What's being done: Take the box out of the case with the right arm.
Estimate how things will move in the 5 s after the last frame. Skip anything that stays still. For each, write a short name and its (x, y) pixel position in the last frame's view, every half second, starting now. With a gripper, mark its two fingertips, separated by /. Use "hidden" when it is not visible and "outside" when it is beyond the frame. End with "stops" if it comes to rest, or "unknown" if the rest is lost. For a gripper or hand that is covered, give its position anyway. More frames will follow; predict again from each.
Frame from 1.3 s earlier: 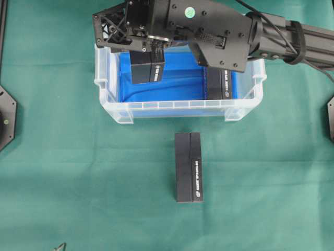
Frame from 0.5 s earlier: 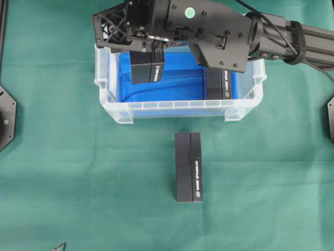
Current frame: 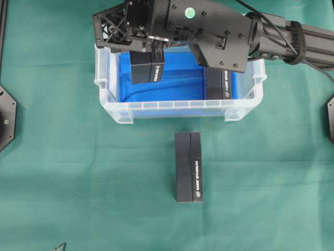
black rectangular box: (147, 39) (147, 39) (147, 39) (146, 41) (144, 58) (142, 107) (146, 154) (146, 153) (145, 161) (145, 167) (143, 170)
robot's right gripper: (124, 29)/(158, 30) (123, 29)/(158, 31) (123, 30)/(158, 31) (123, 30)/(158, 31) (121, 44)/(155, 45) (124, 100)/(159, 101) (131, 151)/(167, 150) (130, 149)/(166, 148) (130, 156)/(164, 156) (132, 164)/(162, 165) (130, 169)/(157, 170)

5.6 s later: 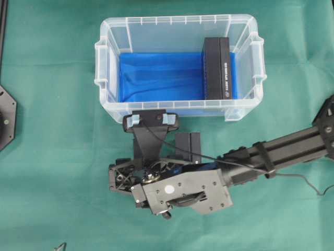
robot's right gripper: (130, 165)/(165, 167) (128, 148)/(168, 150) (147, 147)/(187, 146) (218, 139)/(260, 140) (282, 138)/(322, 139) (277, 112)/(317, 112) (286, 54)/(325, 53) (284, 49)/(323, 48) (284, 49)/(322, 49) (236, 52)/(273, 51) (204, 51)/(242, 50)

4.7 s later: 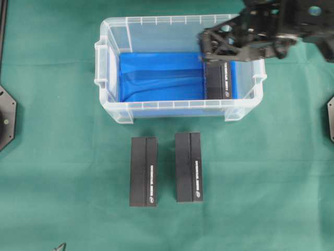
robot's right gripper: (210, 52)/(247, 51) (204, 51)/(243, 50) (204, 52)/(242, 51) (204, 51)/(242, 51) (204, 51)/(242, 50) (204, 51)/(242, 50) (207, 56)/(244, 55) (203, 65)/(238, 62) (199, 73)/(232, 70) (200, 75)/(232, 74) (206, 77)/(231, 76)

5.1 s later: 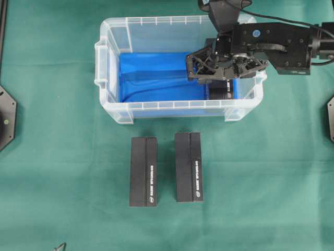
black rectangular box: (219, 69) (227, 56) (234, 42) (239, 34) (239, 34) (239, 35) (238, 35) (238, 43) (241, 81) (248, 123) (254, 158)
robot's right gripper: (205, 76)/(231, 76) (210, 62)/(237, 62) (219, 31)/(251, 30) (223, 20)/(256, 20) (223, 20)/(256, 20) (223, 21)/(256, 21) (222, 21)/(256, 21) (221, 26)/(254, 26) (226, 77)/(260, 77) (241, 150)/(276, 151) (243, 156)/(278, 157)

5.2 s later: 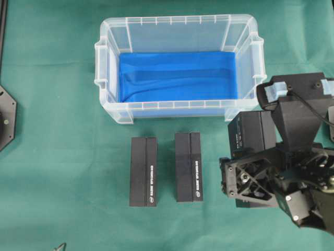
black rectangular box: (254, 158) (247, 161) (240, 164) (236, 167) (238, 170) stops
robot's right gripper: (243, 156)/(279, 157) (243, 154)/(277, 156) (231, 160)/(259, 162) (227, 164)/(253, 166) (223, 165)/(259, 169) (223, 163)/(259, 167) (238, 143)/(282, 147) (244, 138)/(288, 141) (294, 126)/outside (301, 118)/outside (298, 68)/outside

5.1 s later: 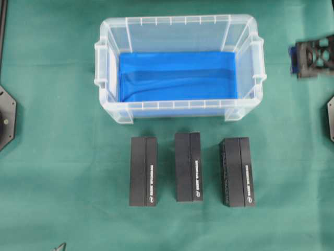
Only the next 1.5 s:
robot's right gripper: (297, 62)/outside (295, 46)/outside stops

